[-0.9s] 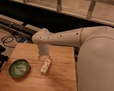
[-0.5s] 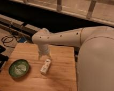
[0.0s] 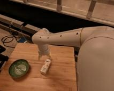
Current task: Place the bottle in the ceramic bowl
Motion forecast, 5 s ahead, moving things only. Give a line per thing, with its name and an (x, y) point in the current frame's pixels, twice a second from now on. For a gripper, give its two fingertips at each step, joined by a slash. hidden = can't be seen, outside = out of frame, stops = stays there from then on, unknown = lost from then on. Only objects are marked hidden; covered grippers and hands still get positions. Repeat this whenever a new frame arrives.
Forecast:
small white labeled bottle: (46, 67) (46, 67) (46, 67) (46, 67) (46, 67) (46, 67) (46, 67) (47, 67) (46, 67) (41, 64) (28, 62)
robot's right gripper: (40, 60)/(51, 59) (40, 60)/(51, 59) (40, 60)/(51, 59) (40, 60)/(51, 59) (39, 61)/(50, 60) (41, 63)/(50, 62) (43, 65)/(52, 64) (44, 67)/(52, 66) (47, 66)/(48, 66) (42, 62)/(43, 62) (27, 59)/(28, 59)

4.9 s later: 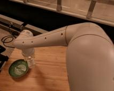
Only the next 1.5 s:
small white labeled bottle: (30, 61) (20, 67) (20, 66) (21, 66)
robot's right gripper: (31, 59)/(32, 58) (18, 64)/(19, 63) (15, 67)/(24, 61) (12, 68)/(26, 59)

